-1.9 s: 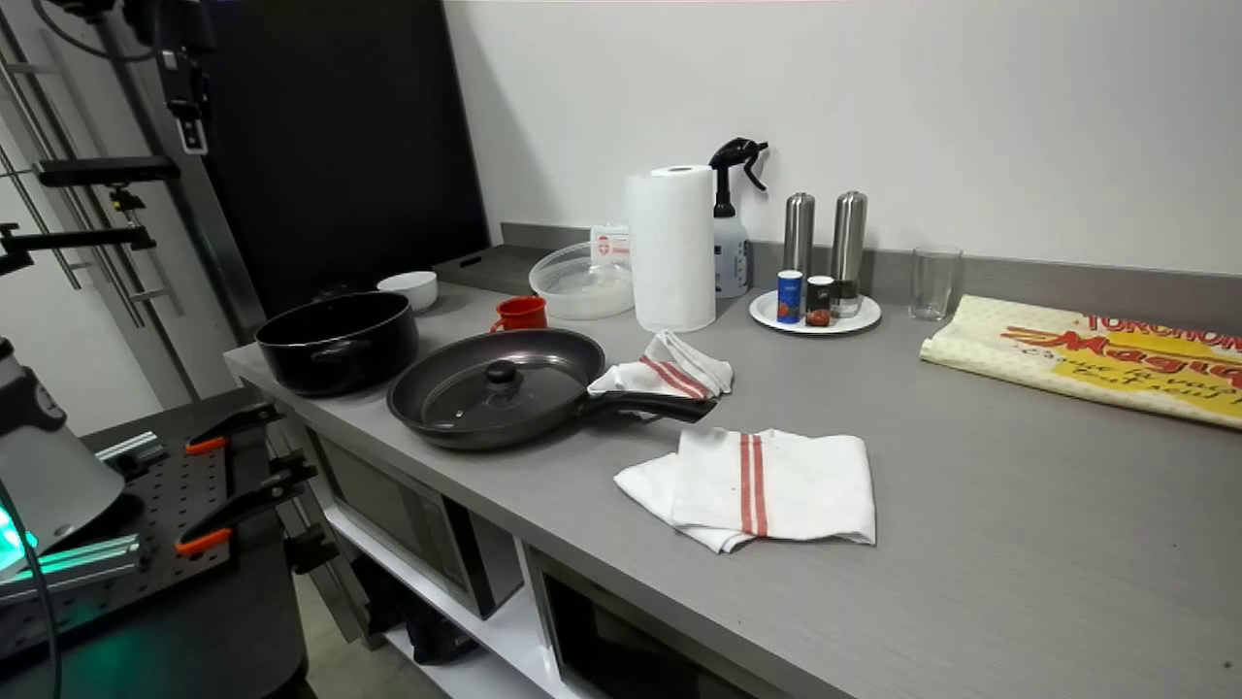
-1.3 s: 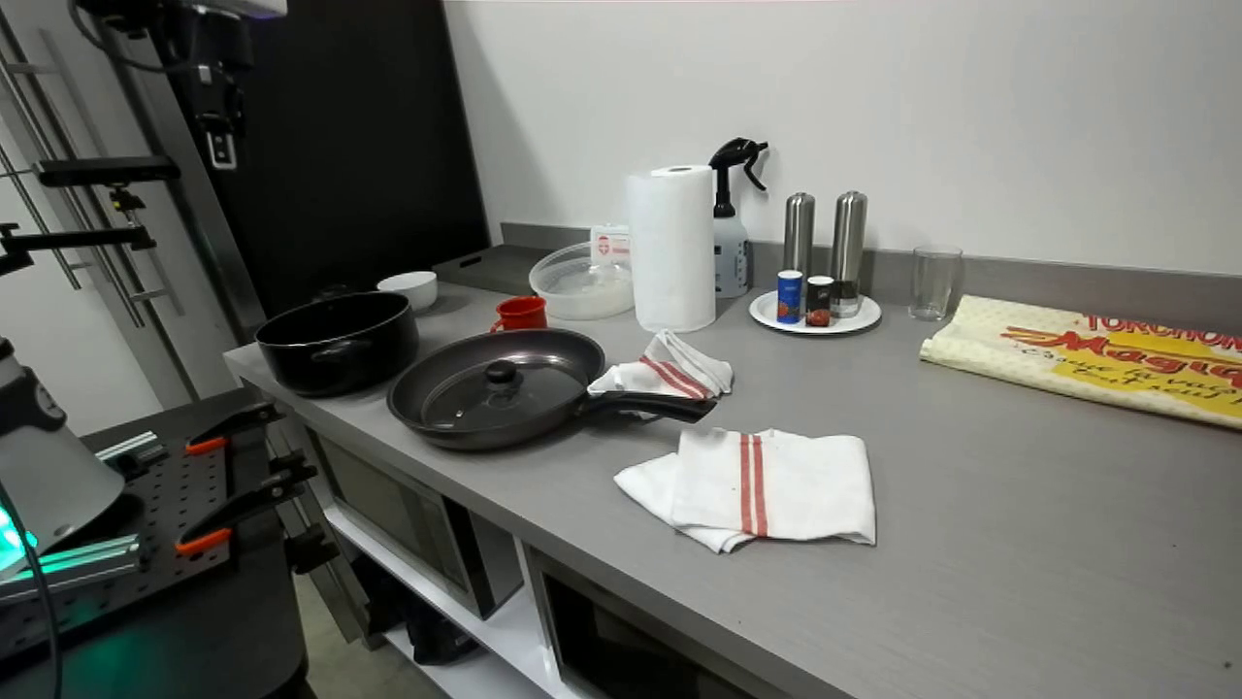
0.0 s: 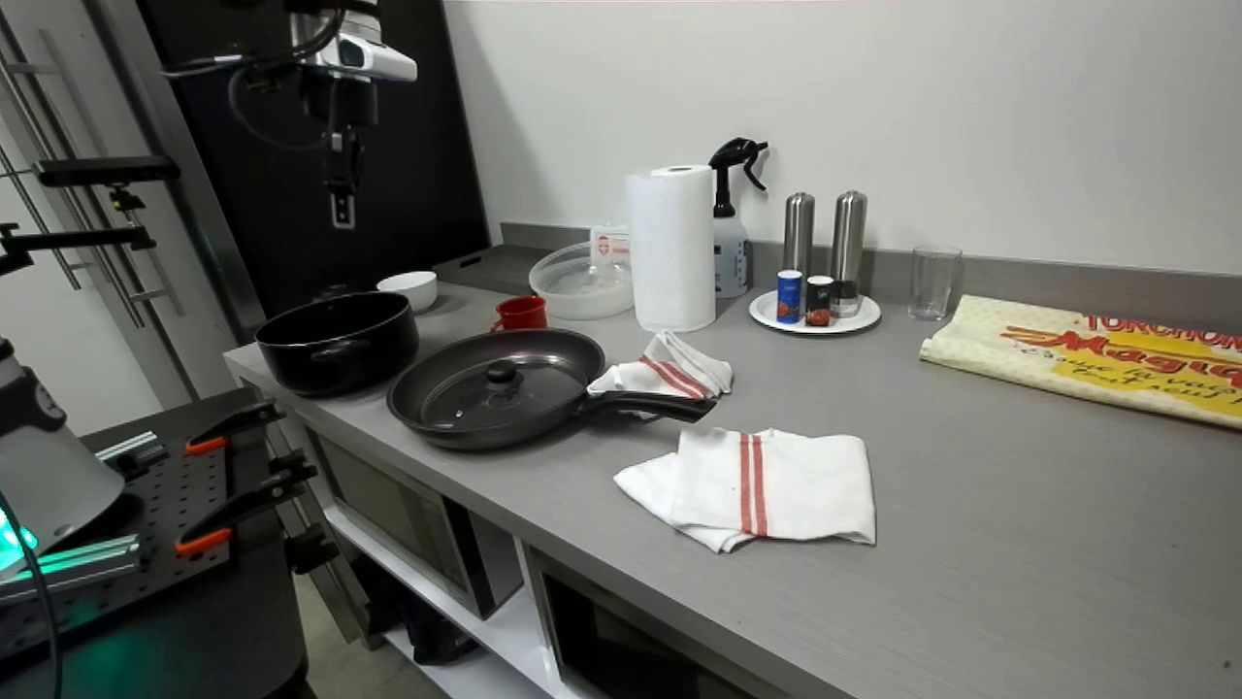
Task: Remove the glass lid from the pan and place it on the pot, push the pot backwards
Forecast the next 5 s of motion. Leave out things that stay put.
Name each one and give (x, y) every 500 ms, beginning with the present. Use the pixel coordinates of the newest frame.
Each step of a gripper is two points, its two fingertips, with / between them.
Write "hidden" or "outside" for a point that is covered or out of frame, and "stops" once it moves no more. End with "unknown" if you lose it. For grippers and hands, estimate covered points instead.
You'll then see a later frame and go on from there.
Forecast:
gripper: (350, 227)/(356, 217) (389, 258)/(392, 246) (430, 287)/(430, 275) (463, 308)/(461, 295) (483, 325)/(481, 312) (495, 344)/(491, 329) (504, 359)/(501, 343) (505, 374)/(505, 355) (505, 378)/(505, 361) stops

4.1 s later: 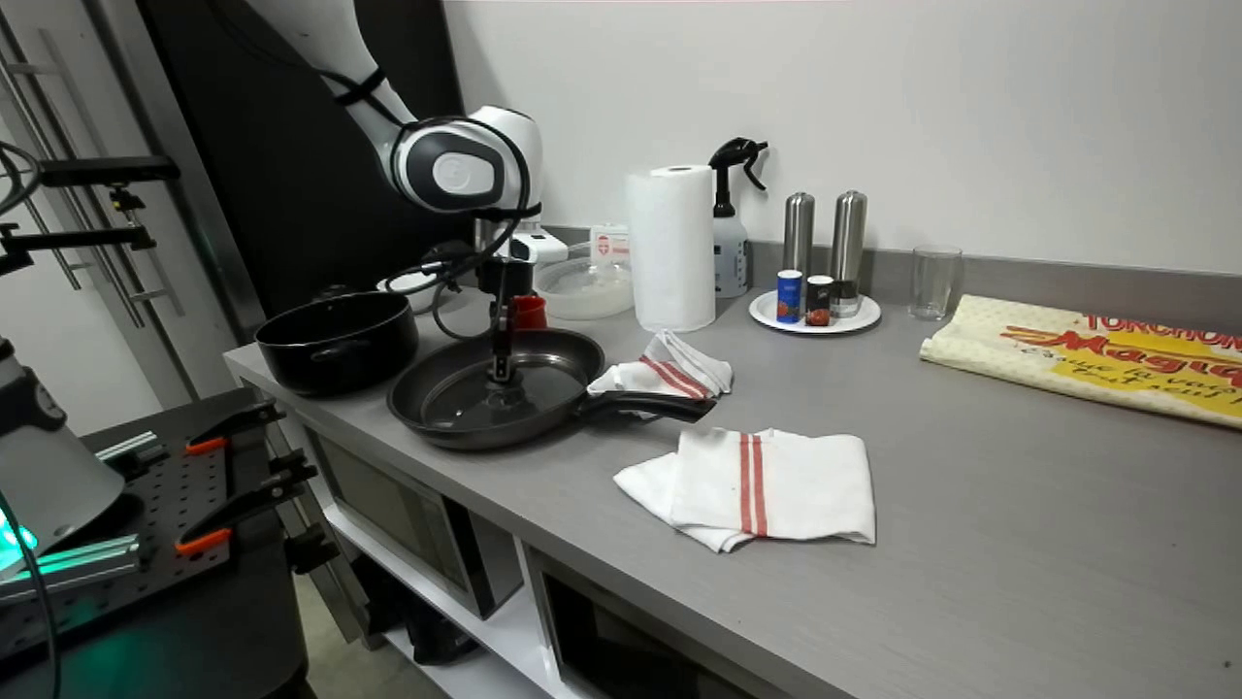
glass lid with black knob: (503, 392) (503, 392) (499, 394) (481, 391) (479, 361) (480, 324) (453, 287) (414, 270) (391, 273) (369, 277) (348, 281)
gripper: (505, 378)/(506, 364) (505, 378)/(506, 367) (502, 378)/(503, 367) (481, 376)/(484, 365) (470, 348)/(474, 338) (476, 300)/(481, 293) (447, 260)/(453, 258) (409, 243)/(413, 244) (384, 244)/(385, 247) (364, 247)/(362, 250) (350, 254)/(346, 258)

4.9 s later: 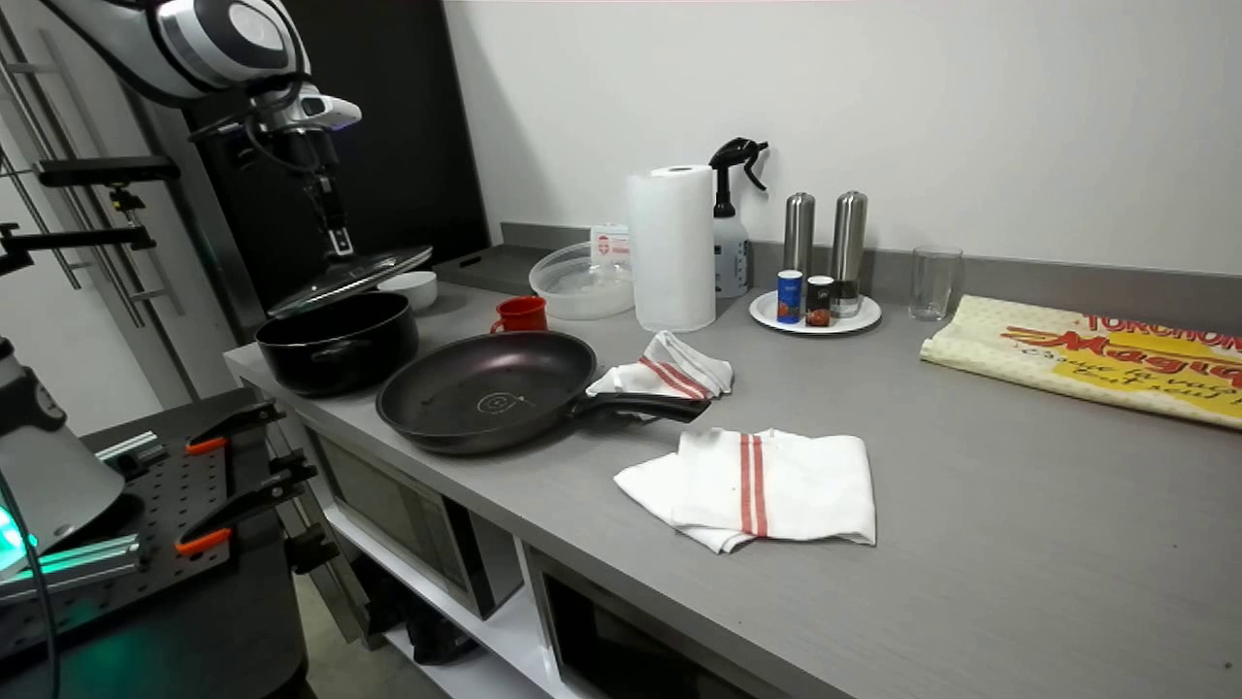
glass lid with black knob: (349, 280) (341, 286) (334, 293) (327, 300) (325, 304) (324, 306) stops
gripper: (352, 252)/(348, 256) (344, 260)/(337, 264) (342, 267)/(332, 270) (336, 274)/(324, 275) (333, 279)/(321, 279) (334, 280)/(322, 280) (336, 282)/(323, 282) stops

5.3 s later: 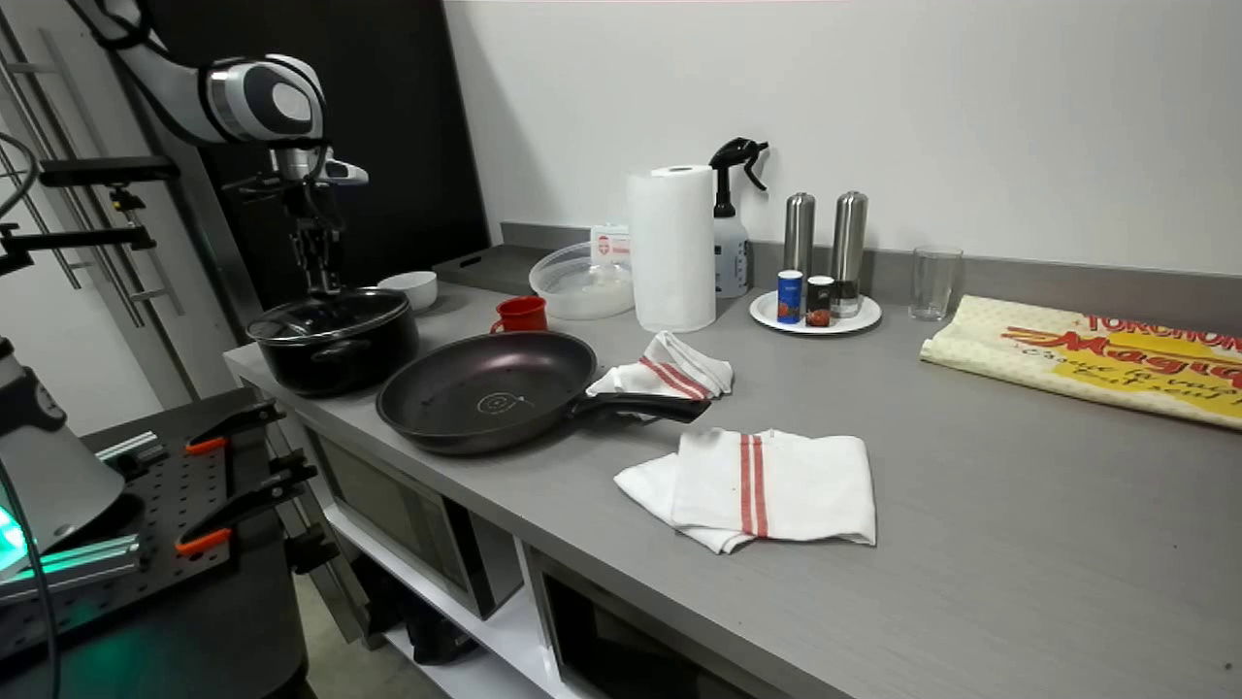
gripper: (338, 291)/(325, 291) (346, 279)/(322, 278) (347, 277)/(323, 277) (338, 279)/(315, 278) (310, 286)/(289, 283) (295, 299)/(274, 294) (283, 310)/(264, 303) (280, 315)/(261, 307) (286, 316)/(265, 307) (288, 326)/(267, 315) (288, 326)/(267, 315)

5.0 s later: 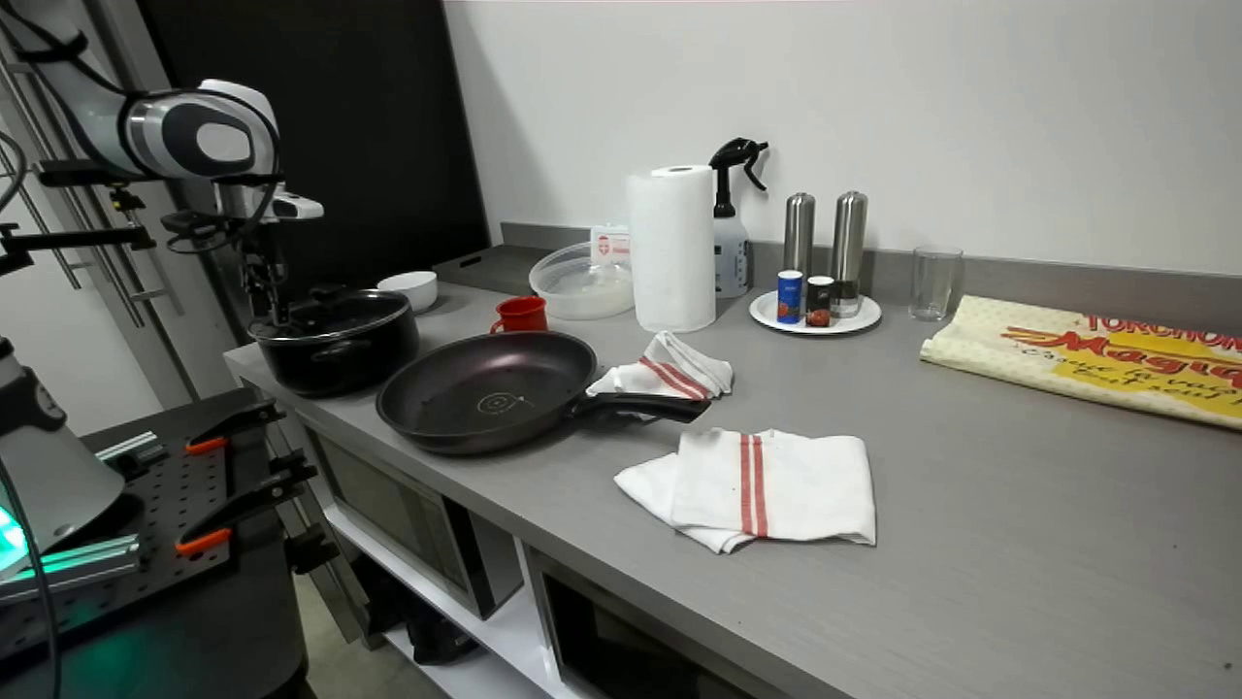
gripper: (288, 326)/(267, 315) (278, 325)/(261, 312) (259, 329)/(246, 314) (243, 333)/(232, 317) (239, 336)/(231, 320) (248, 338)/(243, 320) (250, 342)/(248, 324) (256, 342)/(253, 323) (263, 341)/(259, 322) (255, 343)/(250, 324) (241, 344)/(236, 325)

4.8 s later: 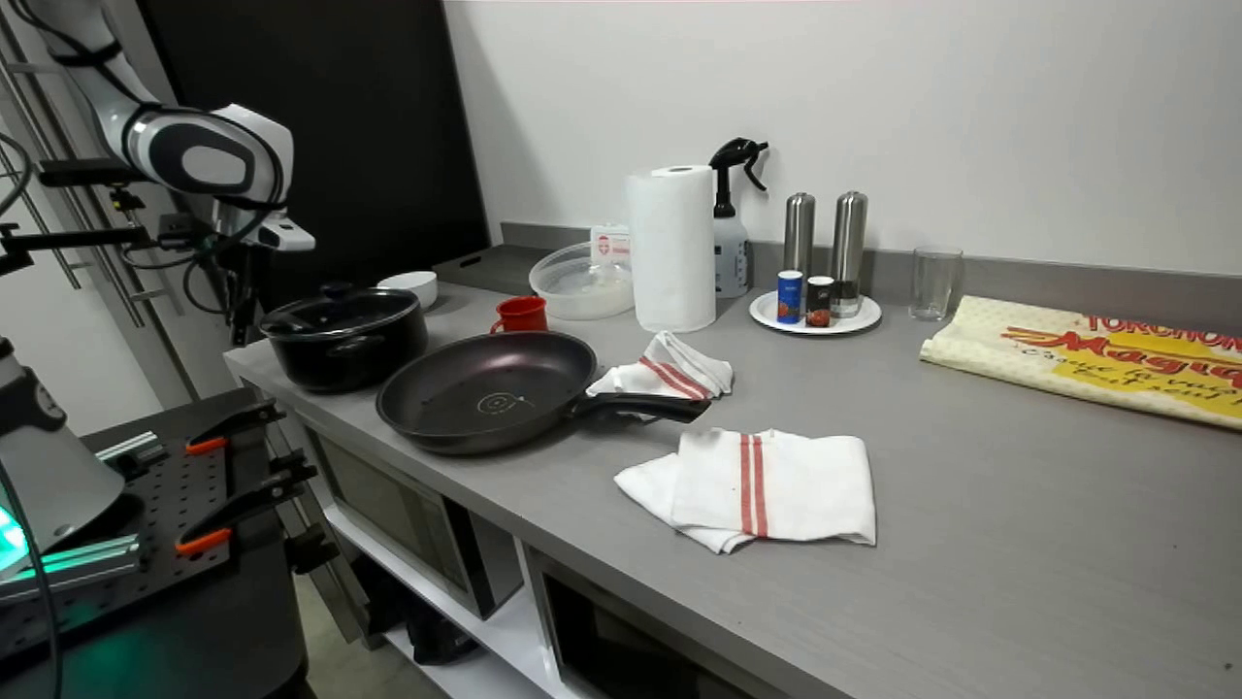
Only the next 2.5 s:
gripper: (244, 344)/(238, 325) (265, 341)/(258, 321) (297, 339)/(287, 321) (297, 338)/(287, 320) (272, 329)/(265, 311) (275, 303)/(262, 289)

